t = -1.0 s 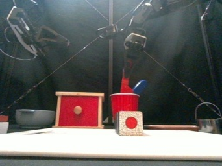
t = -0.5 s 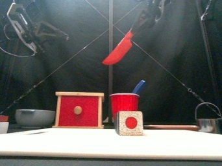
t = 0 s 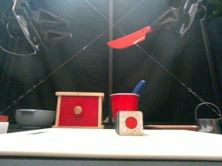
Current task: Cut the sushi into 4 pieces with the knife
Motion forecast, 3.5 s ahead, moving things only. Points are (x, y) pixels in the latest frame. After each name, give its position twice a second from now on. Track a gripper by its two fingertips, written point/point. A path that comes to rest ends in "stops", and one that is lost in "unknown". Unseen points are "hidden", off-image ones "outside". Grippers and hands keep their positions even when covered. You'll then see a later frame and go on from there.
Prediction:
red plastic knife: (137, 37) (123, 49) (122, 49) (122, 49) (122, 53) (122, 57) (122, 61) (122, 50)
robot's left gripper: (65, 41)/(60, 28) (81, 58)/(79, 45) (98, 72)/(98, 63) (93, 67)/(92, 57) (93, 65)/(92, 59) (92, 67)/(91, 64) (91, 71)/(88, 62) (91, 70)/(89, 60)
robot's right gripper: (152, 30)/(152, 31) (145, 41)/(144, 42) (143, 40)/(142, 41) (143, 40)/(142, 41) (143, 40)/(142, 41) (143, 55)/(142, 56) (141, 49)/(140, 50) (142, 40)/(141, 42)

